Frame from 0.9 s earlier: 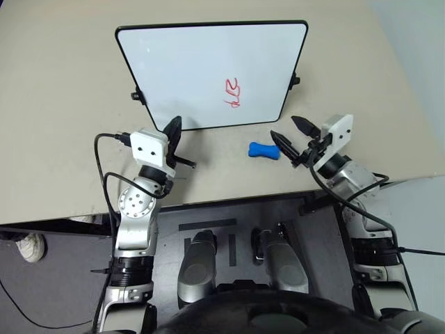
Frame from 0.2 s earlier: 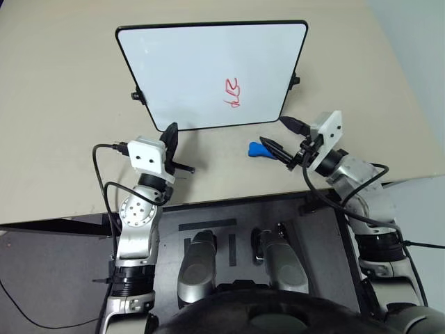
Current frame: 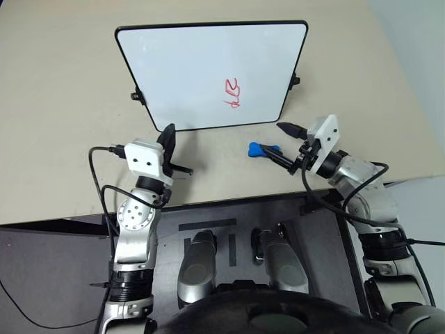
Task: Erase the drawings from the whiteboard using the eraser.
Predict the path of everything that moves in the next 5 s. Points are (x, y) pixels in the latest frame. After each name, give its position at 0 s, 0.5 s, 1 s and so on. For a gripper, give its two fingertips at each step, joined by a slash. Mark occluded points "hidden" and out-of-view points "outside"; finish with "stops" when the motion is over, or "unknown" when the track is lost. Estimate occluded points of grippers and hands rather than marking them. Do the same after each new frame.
blue bone-shaped eraser: (264, 150) (264, 150) (264, 149) (263, 149) (262, 148) (261, 147) (254, 136) (234, 113) (235, 99) (238, 72) (237, 96)
left gripper: (171, 124)/(174, 125) (179, 127)/(182, 129) (184, 124)/(186, 125) (184, 120)/(186, 121) (184, 123)/(186, 123) (184, 123)/(187, 124) (186, 127)/(189, 127) (186, 126)/(189, 127) (185, 120)/(188, 121) stops
right gripper: (259, 145)/(277, 124) (255, 173)/(266, 148) (254, 166)/(264, 145) (258, 154)/(261, 149) (257, 153)/(260, 147) (257, 151)/(261, 145) (251, 141)/(254, 136) (232, 120)/(233, 115) (234, 105)/(235, 101) (236, 79)/(237, 73) (235, 102)/(237, 97)

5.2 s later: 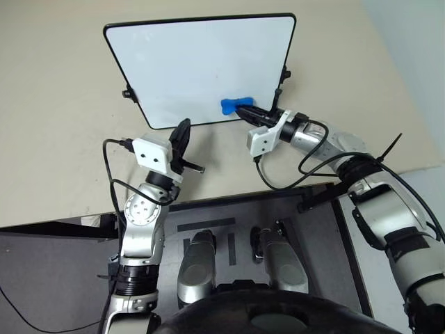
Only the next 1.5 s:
blue bone-shaped eraser: (237, 105) (228, 90) (238, 118) (252, 129)
right gripper: (235, 111)/(237, 106) (226, 97)/(227, 92) (236, 123)/(237, 119) (249, 135)/(250, 131)

